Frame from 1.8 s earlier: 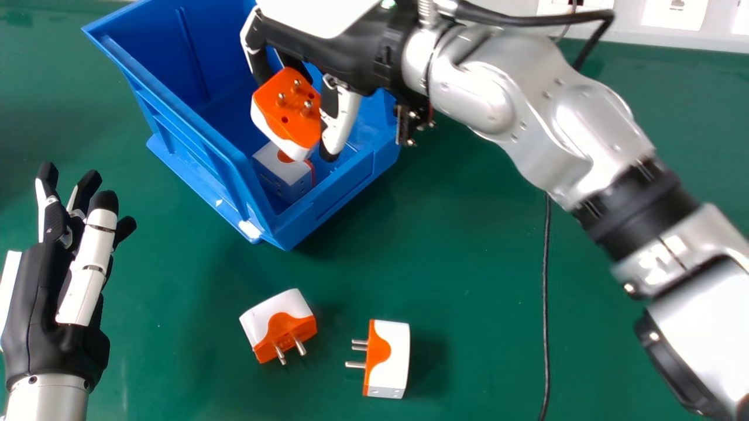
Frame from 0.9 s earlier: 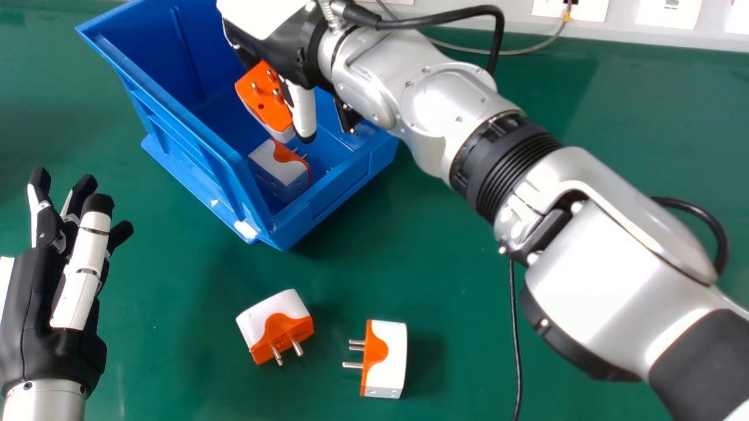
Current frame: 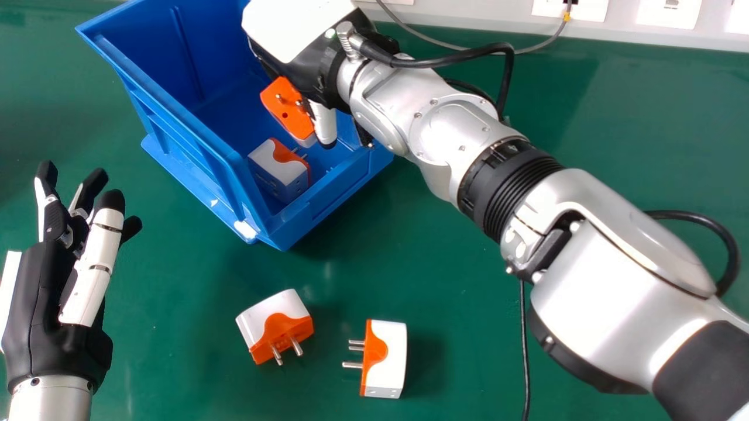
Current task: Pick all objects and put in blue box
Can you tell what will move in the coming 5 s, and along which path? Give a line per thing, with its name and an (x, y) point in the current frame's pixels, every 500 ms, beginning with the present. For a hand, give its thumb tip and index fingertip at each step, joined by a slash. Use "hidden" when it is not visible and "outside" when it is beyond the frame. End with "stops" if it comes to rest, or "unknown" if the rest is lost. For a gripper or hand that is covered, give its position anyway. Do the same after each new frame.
white and orange plug adapter: (290, 111) (299, 133) (307, 140) stops
white and orange plug adapter: (281, 171) (276, 178) (273, 184) stops
left robot hand: (112, 196)/(47, 167) (111, 196)/(47, 167) (114, 195)/(52, 166) (122, 192)/(64, 163) (129, 191)/(73, 158) (130, 195)/(72, 160) (127, 202)/(71, 167) (126, 202)/(70, 167) (126, 199)/(69, 163) (125, 193)/(66, 159) (121, 188)/(61, 157)
right robot hand: (328, 143)/(274, 80) (281, 150)/(239, 35) (260, 148)/(220, 8) (276, 139)/(241, 1) (330, 169)/(298, 7) (401, 284)/(374, 83) (430, 394)/(410, 218) (406, 420)/(387, 288) (373, 420)/(359, 302) (365, 420)/(352, 307) (375, 420)/(354, 318)

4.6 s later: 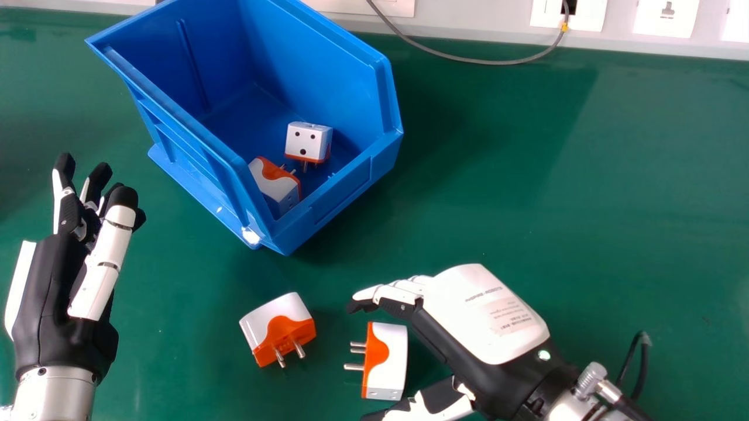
white and orange plug adapter: (384, 359) (386, 363) (386, 365) (386, 363) (387, 357) (389, 352) (391, 347) (385, 304) (379, 218) (323, 140) (262, 100)
left robot hand: (124, 192)/(66, 158) (121, 188)/(60, 156) (120, 186)/(58, 156) (121, 186)/(61, 154) (120, 182)/(61, 148) (118, 181)/(60, 147) (116, 179)/(58, 145) (114, 179)/(56, 146) (110, 180)/(55, 149) (117, 182)/(59, 149) (118, 183)/(59, 151)
right robot hand: (364, 420)/(351, 308) (378, 420)/(355, 320) (386, 420)/(357, 328) (389, 417)/(361, 329) (390, 400)/(371, 318) (393, 396)/(375, 314) (396, 392)/(379, 310) (385, 352)/(377, 260) (376, 270)/(367, 167) (320, 193)/(312, 91) (266, 149)/(249, 54)

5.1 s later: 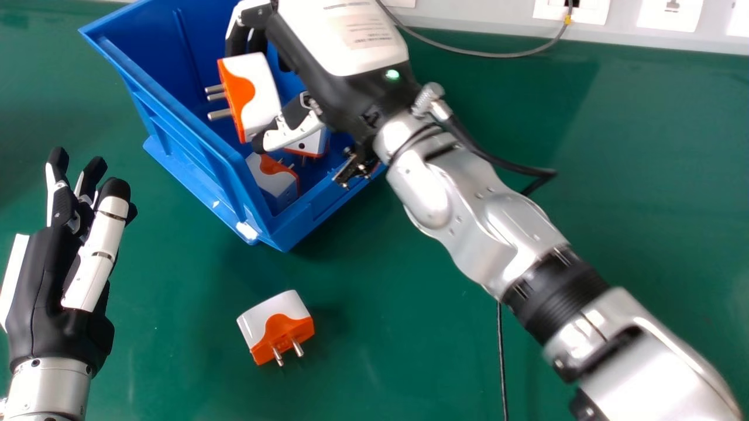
white and orange plug adapter: (249, 97) (241, 109) (252, 122) (246, 130) (215, 120) stops
left robot hand: (117, 184)/(58, 152) (112, 187)/(53, 157) (110, 184)/(50, 154) (110, 183)/(51, 154) (108, 182)/(50, 151) (103, 183)/(44, 153) (98, 185)/(38, 155) (93, 186)/(32, 157) (90, 184)/(28, 156) stops
right robot hand: (255, 144)/(235, 51) (256, 154)/(222, 70) (266, 166)/(238, 82) (269, 156)/(217, 33) (285, 167)/(224, 18) (327, 241)/(275, 83) (369, 316)/(325, 148) (400, 381)/(356, 213) (385, 408)/(309, 280) (336, 412)/(247, 328) (300, 401)/(208, 354)

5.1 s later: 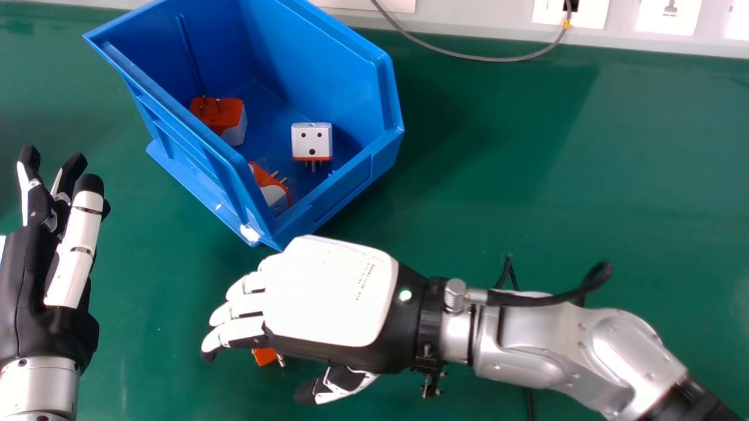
white and orange plug adapter: (277, 329) (277, 329) (277, 329) (277, 329) (277, 329) (277, 329) (277, 329) (273, 328) (272, 326) (273, 330) (280, 344)
left robot hand: (90, 180)/(29, 151) (90, 180)/(29, 151) (92, 180)/(34, 151) (95, 177)/(36, 148) (98, 174)/(38, 145) (101, 172)/(40, 142) (102, 171)/(42, 141) (106, 168)/(45, 136) (107, 165)/(49, 132) stops
right robot hand: (298, 396)/(207, 354) (293, 374)/(192, 330) (295, 372)/(200, 323) (303, 373)/(207, 325) (312, 374)/(214, 327) (318, 374)/(221, 328) (316, 372)/(223, 327) (315, 373)/(224, 324) (312, 370)/(227, 320) (309, 370)/(235, 320) (317, 384)/(242, 335)

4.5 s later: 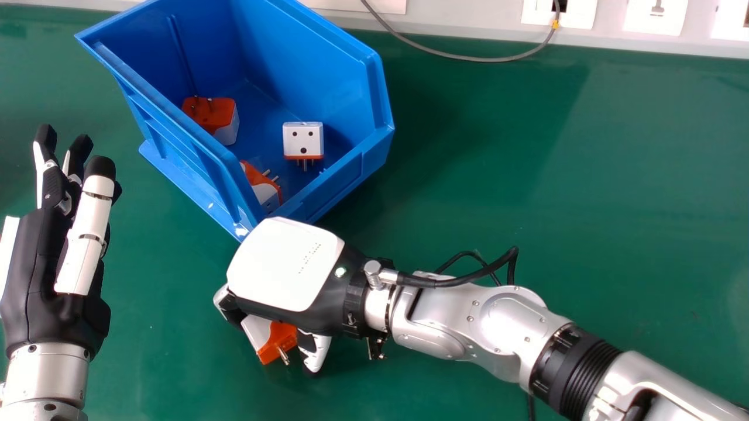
white and orange plug adapter: (309, 143) (309, 143) (309, 143) (309, 143) (309, 143) (309, 143) (309, 143) (309, 143) (309, 143) (304, 137) (296, 128)
white and orange plug adapter: (273, 330) (280, 344) (287, 356) (297, 357) (323, 332) (347, 249) (338, 132) (304, 119) (269, 107) (267, 122) (287, 157)
right robot hand: (309, 370)/(235, 320) (317, 384)/(242, 335) (326, 397)/(250, 347) (335, 403)/(258, 347) (356, 385)/(277, 320) (371, 309)/(299, 232) (352, 198)/(293, 108) (323, 179)/(264, 96) (293, 160)/(236, 84) (284, 154)/(227, 76) (289, 156)/(231, 71)

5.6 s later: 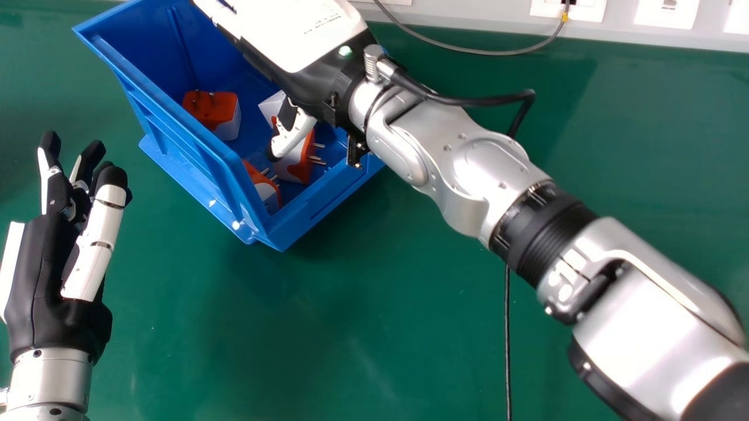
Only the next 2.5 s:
left robot hand: (114, 172)/(50, 137) (116, 173)/(53, 139) (118, 175)/(57, 140) (118, 185)/(58, 149) (110, 216)/(51, 179) (101, 242)/(42, 205)
right robot hand: (272, 154)/(187, 0) (338, 180)/(325, 28) (405, 205)/(464, 56) (487, 206)/(549, 100) (558, 186)/(553, 144) (571, 187)/(554, 147)

